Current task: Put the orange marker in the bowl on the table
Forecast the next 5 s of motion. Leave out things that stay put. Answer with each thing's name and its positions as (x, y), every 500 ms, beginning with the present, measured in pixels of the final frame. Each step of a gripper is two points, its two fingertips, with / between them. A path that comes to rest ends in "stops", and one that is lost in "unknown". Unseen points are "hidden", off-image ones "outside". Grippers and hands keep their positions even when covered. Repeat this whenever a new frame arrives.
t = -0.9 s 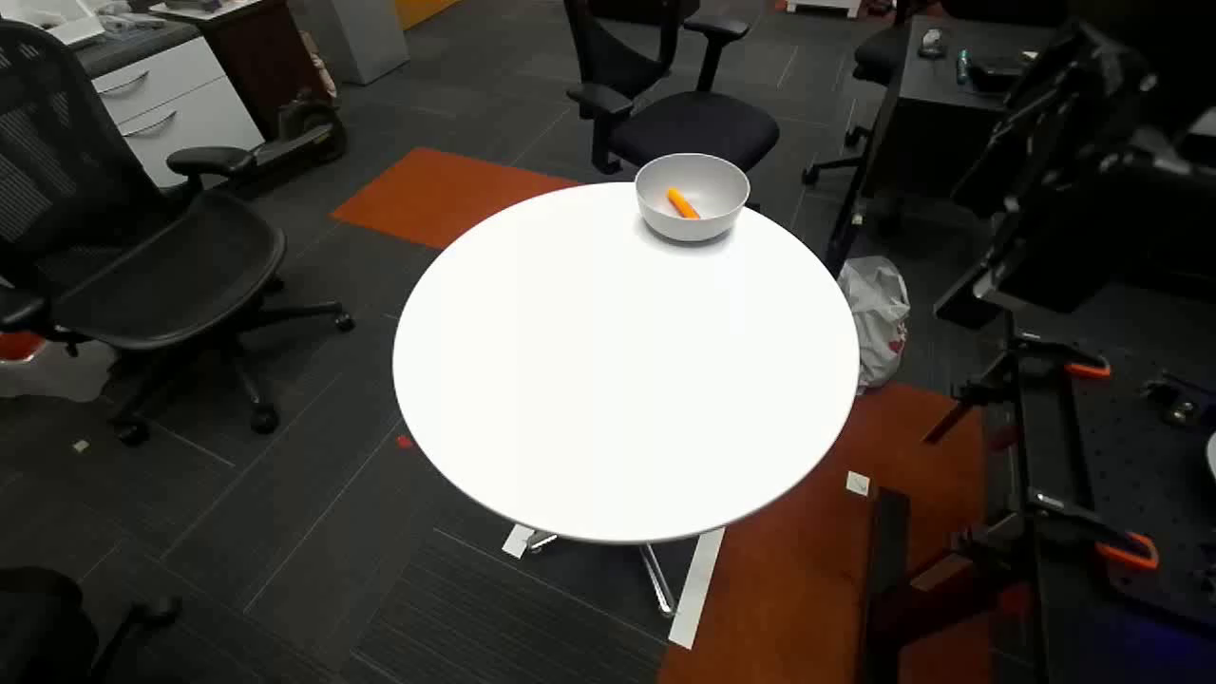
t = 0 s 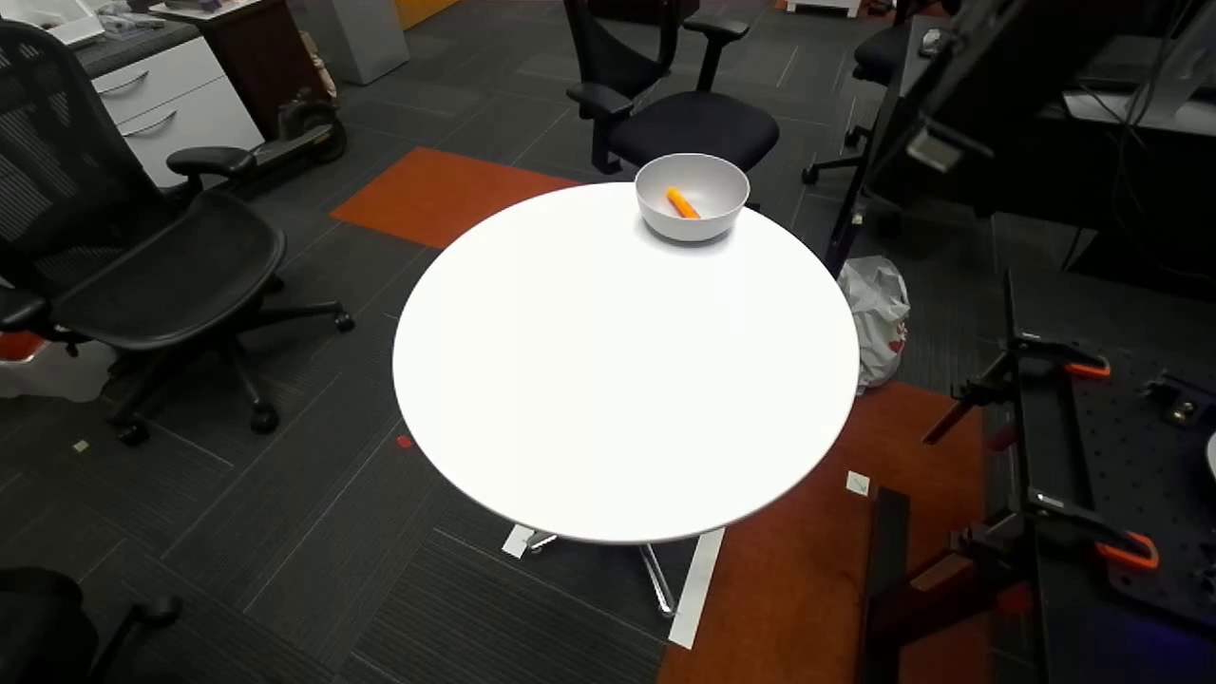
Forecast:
gripper: (912, 118)/(889, 198) outside outside outside (768, 23)/(697, 24) (769, 81)/(699, 85) (771, 81)/(700, 86) (764, 97)/(697, 104) (746, 122)/(683, 132) (742, 148)/(684, 160) (735, 171)/(680, 186)

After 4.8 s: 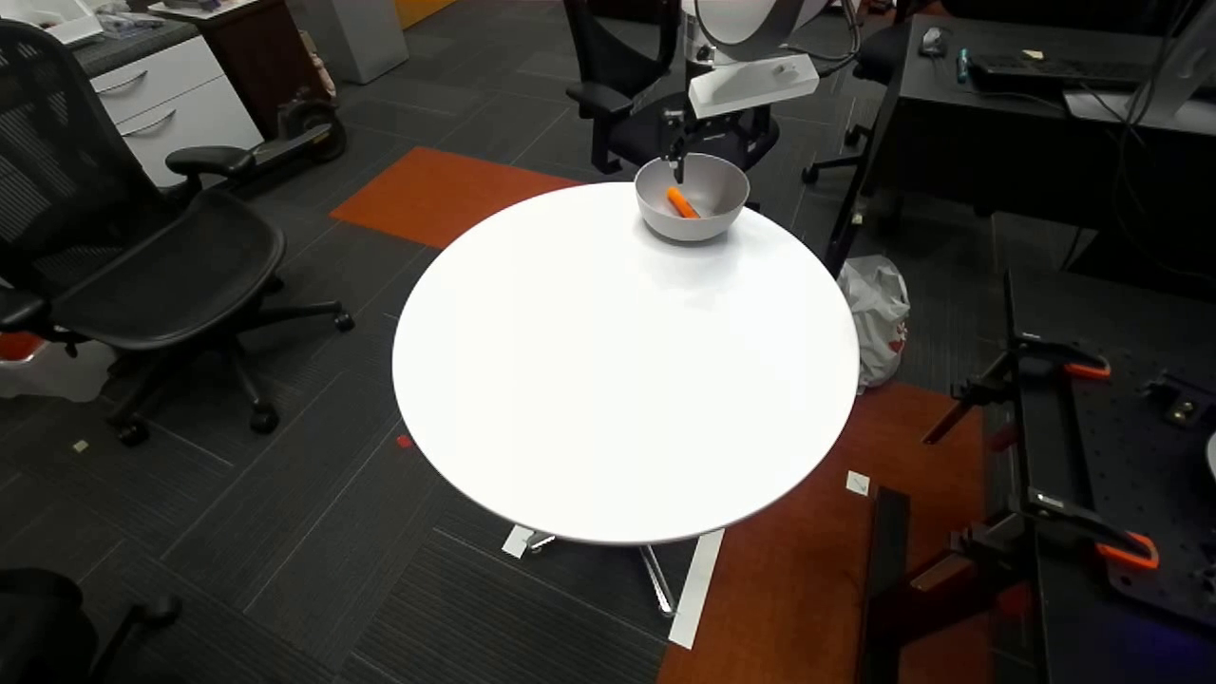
orange marker: (684, 205) (684, 205) (685, 205) (688, 205) (693, 198) (690, 178) (686, 174) (681, 214) (681, 261) (688, 299) (694, 307)
gripper: (738, 164)/(682, 177) (732, 178)/(678, 194) (732, 195)/(682, 214) (717, 206)/(687, 218) (704, 207)/(693, 211) (700, 182)/(689, 185) (688, 159)/(677, 163) (683, 187)/(673, 192) (682, 255)/(673, 264) (694, 305)/(687, 316) (701, 301)/(695, 312)

